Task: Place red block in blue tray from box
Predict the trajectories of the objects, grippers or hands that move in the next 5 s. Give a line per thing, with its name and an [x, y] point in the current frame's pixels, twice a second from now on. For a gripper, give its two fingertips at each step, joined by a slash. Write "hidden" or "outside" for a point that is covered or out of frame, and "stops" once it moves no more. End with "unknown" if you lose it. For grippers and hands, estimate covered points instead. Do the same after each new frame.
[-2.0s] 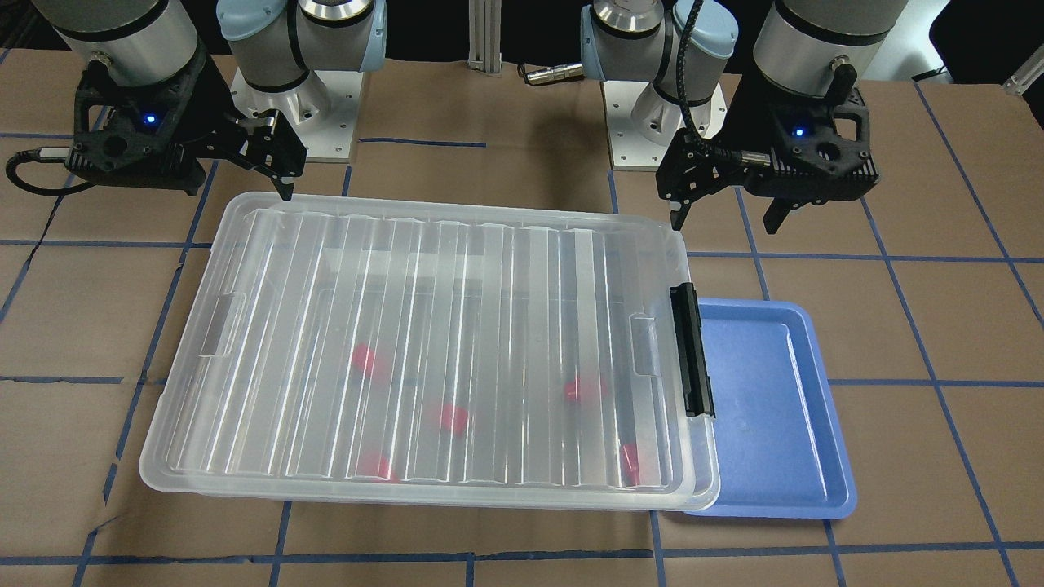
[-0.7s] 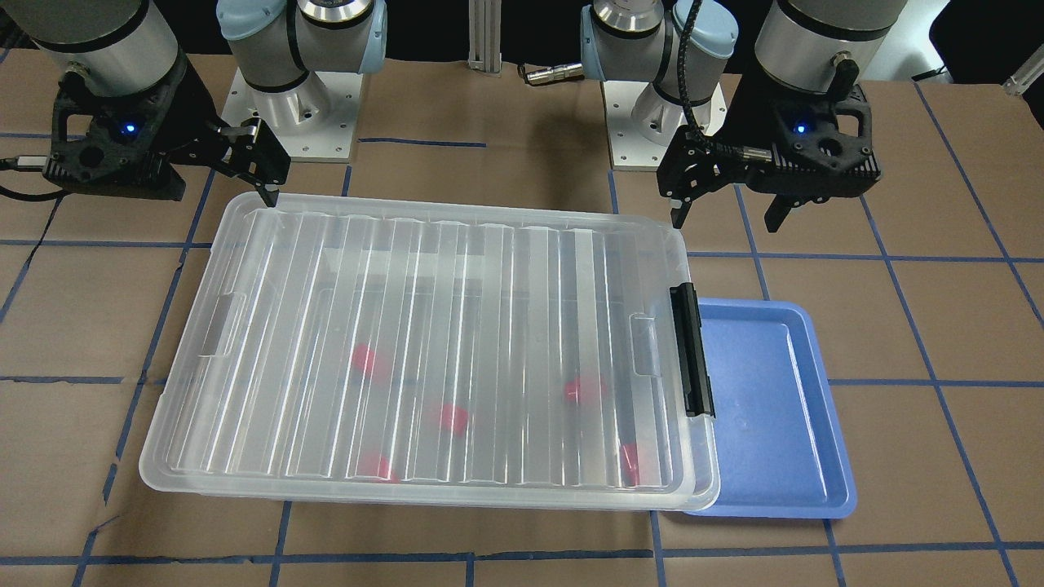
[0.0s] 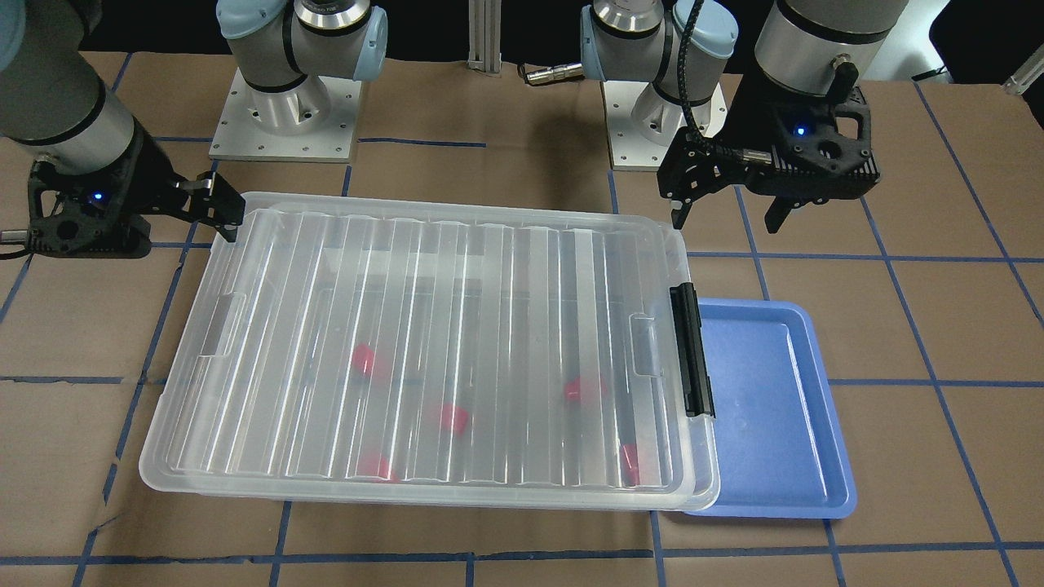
clear ribbed plastic lid: [436, 347] [436, 347] [436, 347] [420, 347] [394, 346] [369, 346] [336, 343] [321, 341] [307, 339] [294, 338] [292, 338]
robot's left gripper: [764, 228]/[679, 224] [763, 228]/[678, 224] [764, 228]/[678, 224] [764, 228]/[679, 224] [764, 228]/[679, 223] [764, 228]/[679, 223] [762, 229]/[677, 225] [763, 228]/[677, 223] [762, 228]/[676, 221] [747, 237]/[664, 213] [717, 260]/[654, 209]
robot's right gripper: [233, 234]/[153, 233] [211, 276]/[134, 275] [218, 292]/[144, 291] [203, 307]/[128, 308] [175, 311]/[99, 313] [150, 309]/[74, 310] [123, 304]/[47, 306] [97, 299]/[21, 301] [80, 295]/[3, 297] [73, 291]/outside [95, 271]/[15, 264]

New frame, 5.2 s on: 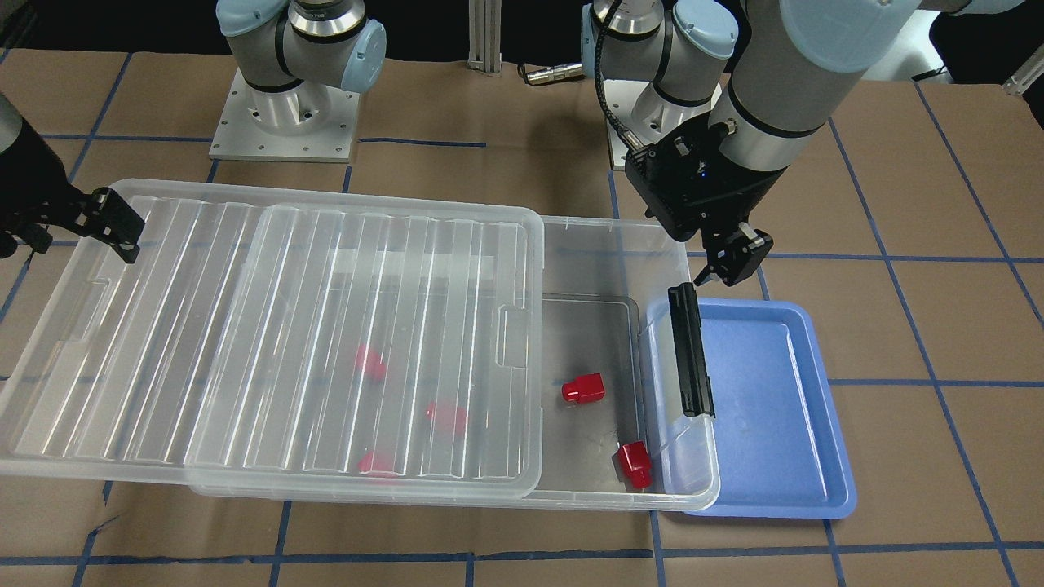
red block: [582, 388] [582, 388] [582, 388] [582, 388] [582, 388] [582, 388] [582, 388] [591, 388] [615, 359] [653, 320] [705, 338]
robot's left gripper: [699, 279]/[654, 218] [672, 339]/[652, 272] [633, 384]/[621, 320] [610, 403]/[600, 344] [597, 411]/[587, 354] [593, 414]/[583, 360] [592, 408]/[584, 366] [592, 400]/[588, 378] [624, 379]/[617, 356] [670, 319]/[659, 295] [766, 329]/[755, 305]
robot's right gripper: [132, 258]/[51, 248] [234, 236]/[152, 223] [275, 233]/[193, 220] [290, 226]/[208, 215] [289, 209]/[207, 199] [289, 208]/[208, 198] [288, 209]/[207, 199] stops

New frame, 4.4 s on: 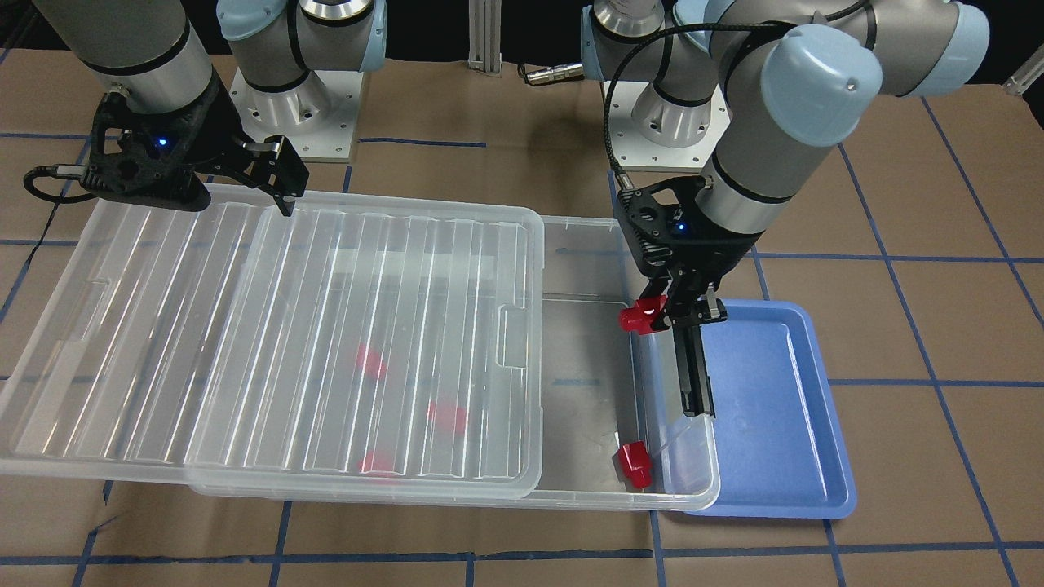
clear ribbed plastic lid: [292, 338] [292, 338] [292, 338] [292, 338] [292, 338] [292, 338] [292, 338] [295, 338] [310, 340] [324, 342] [345, 342]
red block: [643, 316] [695, 334] [746, 352] [776, 370] [752, 385] [738, 393] stops
robot's left gripper: [657, 328]/[647, 304] [747, 324]/[735, 300] [804, 350]/[794, 326] [783, 386]/[776, 364] [755, 399]/[749, 378] [745, 402]/[740, 381] [753, 415]/[740, 367] [771, 395]/[750, 335] [768, 360]/[735, 292] [757, 307]/[697, 245] [780, 257]/[692, 224]
robot's right gripper: [287, 209]/[205, 198] [283, 210]/[202, 199] [220, 218]/[136, 211] [105, 222]/[18, 222] [46, 241]/outside [44, 251]/outside [60, 251]/outside [72, 251]/[3, 244] [87, 255]/[21, 247] [102, 258]/[41, 250] [128, 253]/[69, 242]

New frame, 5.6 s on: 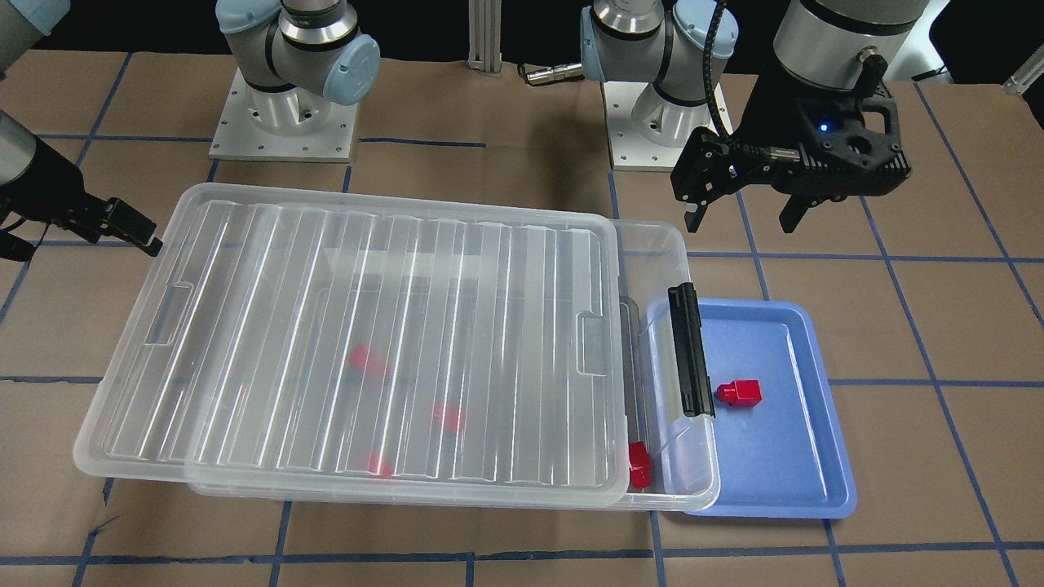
clear ribbed plastic lid: [375, 342] [375, 342] [380, 343] [387, 343] [394, 344] [413, 344] [433, 344] [449, 344] stops
robot's right gripper: [157, 250]/[101, 238] [178, 250]/[123, 237] [192, 252]/[138, 240] [219, 253]/[166, 246] [240, 253]/[188, 247] [256, 253]/[208, 247] [282, 251]/[235, 243] [279, 250]/[228, 243] [221, 249]/[155, 243] [219, 215]/[140, 207] [268, 195]/[182, 183]

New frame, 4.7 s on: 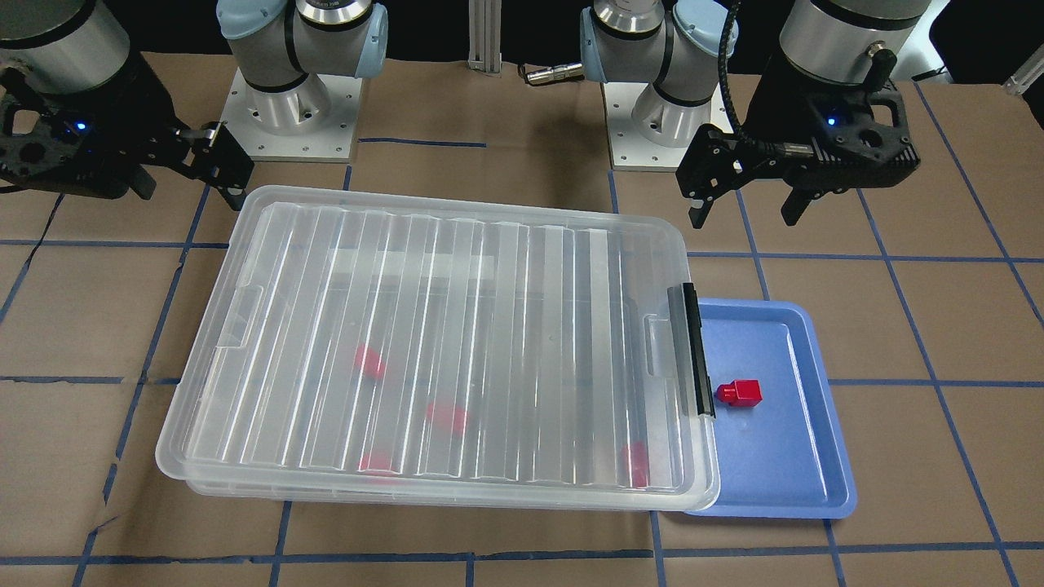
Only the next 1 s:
robot's right gripper: [241, 203]/[158, 192] [274, 192]/[188, 181] [278, 192]/[192, 181]

